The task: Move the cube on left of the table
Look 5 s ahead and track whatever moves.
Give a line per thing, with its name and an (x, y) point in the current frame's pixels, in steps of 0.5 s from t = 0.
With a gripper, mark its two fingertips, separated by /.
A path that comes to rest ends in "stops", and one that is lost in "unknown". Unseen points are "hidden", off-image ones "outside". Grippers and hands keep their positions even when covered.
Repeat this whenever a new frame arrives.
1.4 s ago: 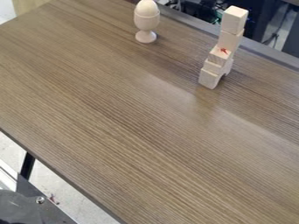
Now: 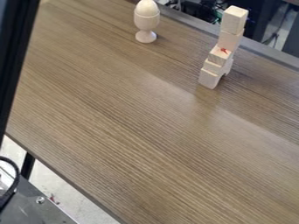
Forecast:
wooden cube: (235, 20) (235, 20) (235, 20) (235, 20) (235, 20) (235, 20) (235, 20) (234, 19) (203, 17) (166, 15) (121, 19)
black robot gripper: outside outside outside outside outside (218, 9)/(252, 20) (218, 20)/(249, 31) (220, 25)/(246, 34) (189, 23)/(214, 32) (150, 20)/(175, 29) (105, 24)/(130, 33)

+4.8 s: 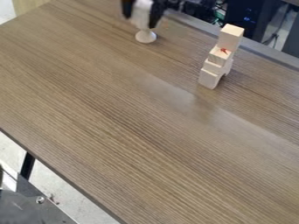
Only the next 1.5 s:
wooden cube: (143, 14) (97, 29) (88, 60) (89, 60)
black robot gripper: (127, 19)/(152, 28) (82, 36)/(106, 43) (76, 68)/(96, 74) (69, 69)/(99, 78)

